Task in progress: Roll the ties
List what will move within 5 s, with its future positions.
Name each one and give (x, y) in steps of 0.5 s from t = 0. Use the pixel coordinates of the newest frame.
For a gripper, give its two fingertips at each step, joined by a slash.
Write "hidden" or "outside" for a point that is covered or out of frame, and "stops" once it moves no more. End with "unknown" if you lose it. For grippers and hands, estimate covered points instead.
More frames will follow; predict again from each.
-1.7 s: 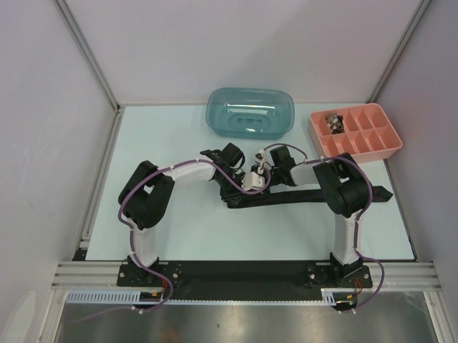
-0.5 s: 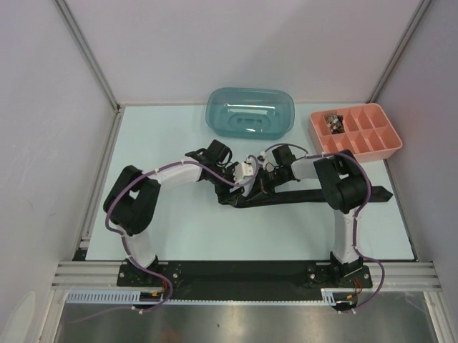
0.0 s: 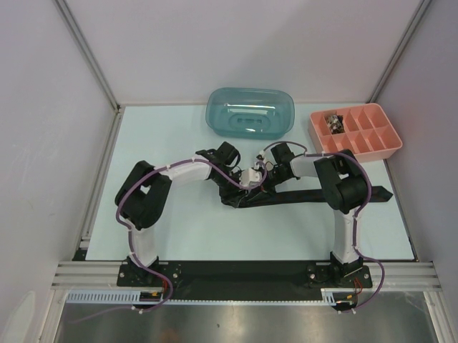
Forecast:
robot's left gripper: (237, 196)/(237, 206) (232, 198)/(232, 203) (242, 198)/(243, 203) (240, 200)/(240, 205) (240, 199)/(240, 205) (240, 197)/(241, 208) (238, 187)/(242, 203) (248, 195)/(250, 204) (252, 197)/(253, 203) stops
robot's right gripper: (248, 201)/(248, 201) (240, 201)/(240, 201) (241, 201)/(241, 201) (248, 194)/(250, 195) (243, 195)/(246, 196) (245, 198)/(245, 198) (253, 198)/(253, 198) (252, 199)/(252, 199) (253, 198)/(253, 198) (253, 193)/(257, 197) (249, 195)/(251, 197)

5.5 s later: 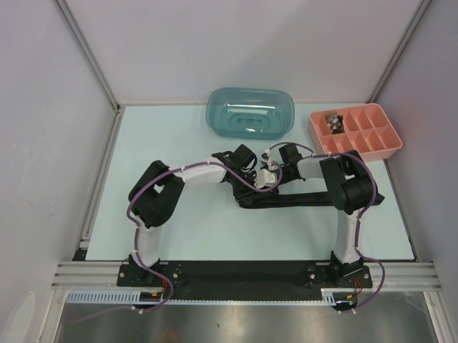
robot's left gripper: (249, 198)/(250, 205) (247, 196)/(249, 212) (245, 192)/(247, 209) (256, 197)/(257, 206) (247, 204)/(247, 209) (248, 205)/(248, 210) (248, 205)/(249, 211) (248, 205)/(251, 225) (253, 201)/(258, 220) (258, 205)/(259, 212) (255, 206)/(258, 214)
robot's right gripper: (250, 198)/(250, 198) (252, 200)/(252, 200) (259, 201)/(259, 201) (260, 200)/(260, 200) (259, 189)/(264, 193) (253, 203)/(258, 206) (251, 203)/(253, 205) (257, 208)/(257, 208) (262, 209)/(262, 209) (264, 203)/(267, 206) (254, 201)/(260, 204)

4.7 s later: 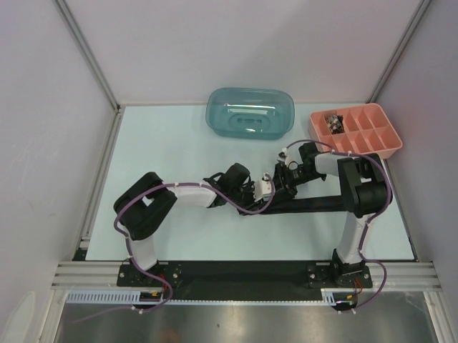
robot's left gripper: (256, 206)/(258, 213) (255, 206)/(257, 214) (248, 204)/(254, 221) (260, 204)/(262, 212) (258, 205)/(260, 212) (252, 202)/(258, 219) (261, 201)/(267, 217) (262, 206)/(264, 211) (261, 205)/(263, 213) (259, 201)/(263, 219) (270, 200)/(274, 213)
robot's right gripper: (264, 196)/(270, 201) (255, 204)/(258, 205) (262, 205)/(262, 205) (263, 204)/(264, 205) (262, 200)/(267, 204) (266, 206)/(266, 206) (269, 206)/(269, 206) (269, 202)/(273, 204) (268, 200)/(272, 203) (275, 205)/(275, 205) (279, 206)/(279, 206)

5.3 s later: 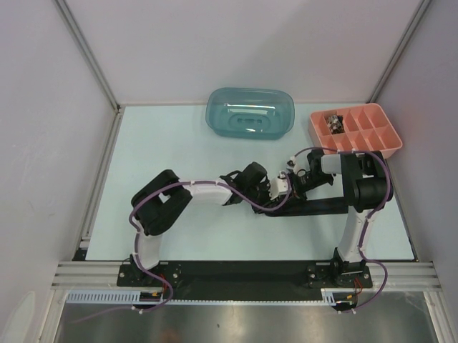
dark necktie: (313, 207) (308, 210) (307, 211) (308, 211) (308, 211) (306, 212) (307, 212) (309, 212) (295, 213) (292, 214) (292, 214)
robot's left gripper: (270, 205)/(271, 211) (259, 207)/(260, 213) (256, 201)/(259, 219) (261, 201)/(266, 222) (268, 209)/(268, 215) (266, 209)/(267, 216) (260, 203)/(264, 218) (262, 202)/(267, 223) (263, 209)/(265, 217) (253, 210)/(255, 218) (252, 209)/(255, 219)
robot's right gripper: (277, 205)/(279, 206) (269, 199)/(275, 202) (269, 208)/(269, 208) (276, 212)/(276, 212) (273, 209)/(276, 211) (273, 201)/(278, 204) (273, 209)/(273, 209) (278, 211)/(278, 211) (270, 211)/(270, 211) (264, 198)/(269, 201) (258, 207)/(262, 209)

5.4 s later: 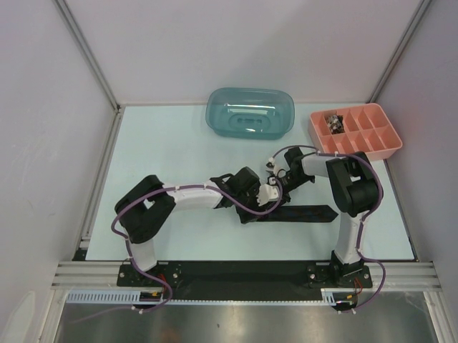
robot's left gripper: (250, 204)/(255, 220) (255, 203)/(261, 221) (263, 208)/(266, 217) (264, 208)/(269, 216) (267, 208)/(271, 217) (270, 211)/(271, 220) (270, 211)/(271, 220) (269, 211)/(270, 219) (266, 209)/(267, 218) (261, 208)/(262, 216) (261, 208)/(262, 217)
robot's right gripper: (263, 210)/(263, 210) (268, 211)/(268, 211) (267, 212)/(267, 212) (267, 212)/(267, 212) (267, 212)/(267, 212) (277, 202)/(282, 203) (292, 205)/(301, 203) (300, 215)/(300, 215) (297, 210)/(297, 210) (287, 200)/(292, 197) (278, 193)/(282, 196)

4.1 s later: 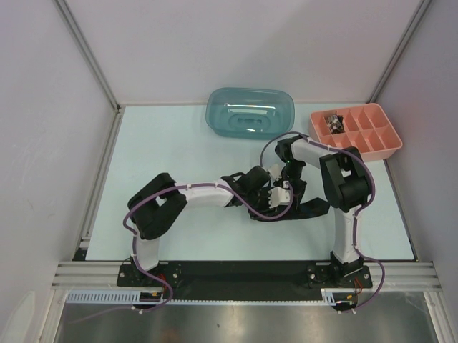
robot's left gripper: (265, 209)/(266, 218) (261, 208)/(262, 216) (261, 208)/(262, 217) (260, 208)/(262, 216) (260, 208)/(262, 217) (260, 208)/(262, 216) (249, 205)/(253, 221) (258, 206)/(264, 223) (269, 204)/(275, 219) (274, 205)/(277, 214) (272, 206)/(274, 215)
robot's right gripper: (296, 207)/(296, 207) (286, 190)/(291, 187) (275, 200)/(279, 203) (266, 201)/(270, 205) (263, 205)/(266, 207) (265, 206)/(265, 206) (270, 207)/(270, 207) (280, 209)/(280, 209) (279, 209)/(279, 209) (277, 209)/(277, 209) (278, 204)/(282, 206)

